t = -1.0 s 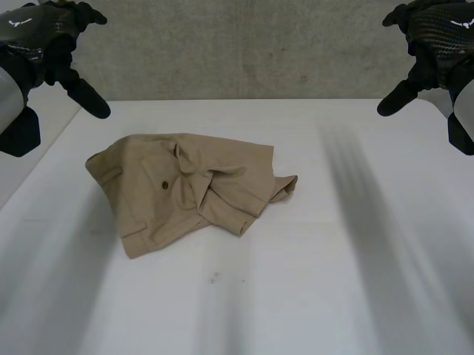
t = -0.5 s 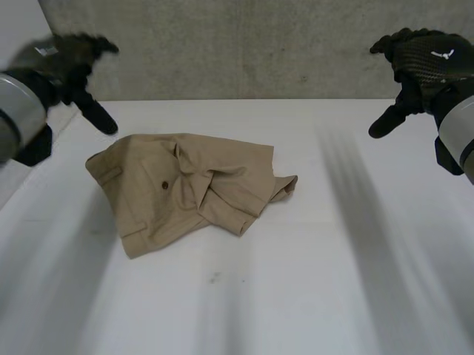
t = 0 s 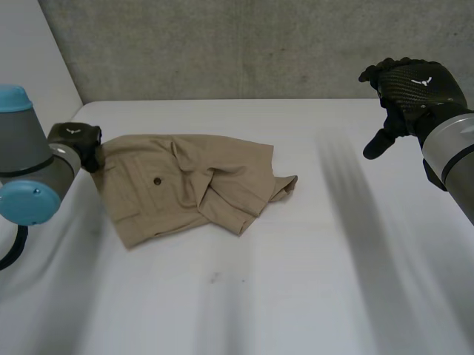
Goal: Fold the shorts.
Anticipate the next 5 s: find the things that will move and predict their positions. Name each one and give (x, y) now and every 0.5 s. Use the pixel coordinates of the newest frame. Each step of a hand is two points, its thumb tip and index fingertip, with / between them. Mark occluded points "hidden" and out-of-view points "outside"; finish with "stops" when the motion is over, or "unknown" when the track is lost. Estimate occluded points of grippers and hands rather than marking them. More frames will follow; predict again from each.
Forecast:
khaki shorts: (184, 186) (199, 192) (213, 199) (225, 209) (225, 209) (225, 209) (236, 203) (237, 172) (236, 136) (236, 124) (237, 128)
left robot hand: (96, 167)/(100, 150) (187, 187)/(195, 171) (278, 207)/(291, 191) (282, 205)/(292, 157) (178, 163)/(184, 94) (138, 222)/(148, 171) (144, 220)/(152, 175) (115, 143)/(123, 110) (75, 52)/(84, 36) (85, 50)/(92, 38) (127, 107)/(132, 92)
right robot hand: (367, 155)/(361, 79) (369, 155)/(362, 79) (370, 155)/(363, 79) (361, 161)/(349, 85) (335, 177)/(313, 103) (269, 206)/(247, 154) (285, 207)/(262, 165) (343, 137)/(324, 106) (405, 51)/(391, 33) (401, 52)/(390, 35) (355, 111)/(343, 87)

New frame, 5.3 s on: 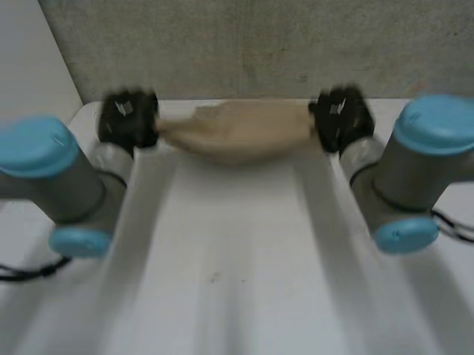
khaki shorts: (237, 130) (243, 159) (245, 179) (249, 209) (260, 241) (264, 223) (269, 204) (289, 203) (272, 202) (265, 212) (264, 218)
left robot hand: (153, 141)/(156, 124) (154, 202)/(160, 182) (149, 244)/(158, 221) (141, 265)/(158, 237) (146, 268)/(169, 232) (154, 230)/(175, 189) (163, 192)/(180, 145) (160, 188)/(176, 138) (151, 172)/(159, 103) (188, 154)/(201, 76) (230, 213)/(240, 154)
right robot hand: (327, 146)/(314, 118) (332, 195)/(317, 164) (337, 229)/(320, 196) (354, 260)/(328, 227) (372, 288)/(339, 251) (366, 273)/(342, 224) (361, 257)/(345, 198) (396, 230)/(383, 194) (270, 224)/(241, 194) (260, 186)/(243, 124) (290, 216)/(278, 162)

